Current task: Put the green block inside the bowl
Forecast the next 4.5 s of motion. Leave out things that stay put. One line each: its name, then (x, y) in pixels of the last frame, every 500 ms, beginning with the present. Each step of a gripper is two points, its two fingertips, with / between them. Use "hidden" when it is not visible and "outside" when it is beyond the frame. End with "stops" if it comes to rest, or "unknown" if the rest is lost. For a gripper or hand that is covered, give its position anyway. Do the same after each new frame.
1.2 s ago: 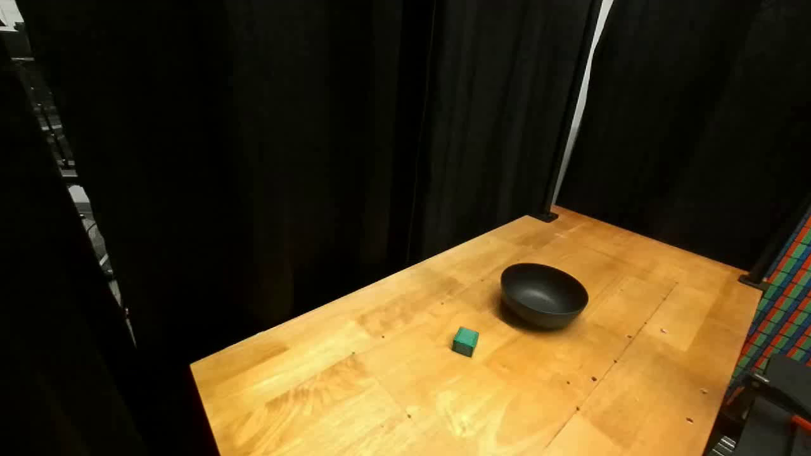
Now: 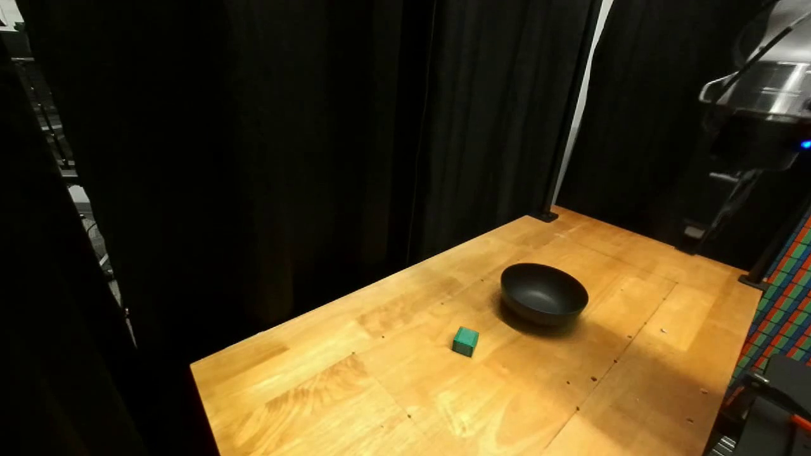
green block: (465, 341) (465, 341) (465, 341) (465, 341) (465, 341) (466, 340) (469, 339) (486, 293) (524, 261) (534, 295)
gripper: (706, 235)/(687, 251) (595, 301)/(580, 331) (538, 328)/(520, 356) (504, 337)/(485, 366) (486, 336)/(468, 366) (471, 337)/(457, 360) (474, 333)/(465, 348) (488, 289)/(478, 301) (531, 254)/(520, 265) (567, 267)/(547, 287)

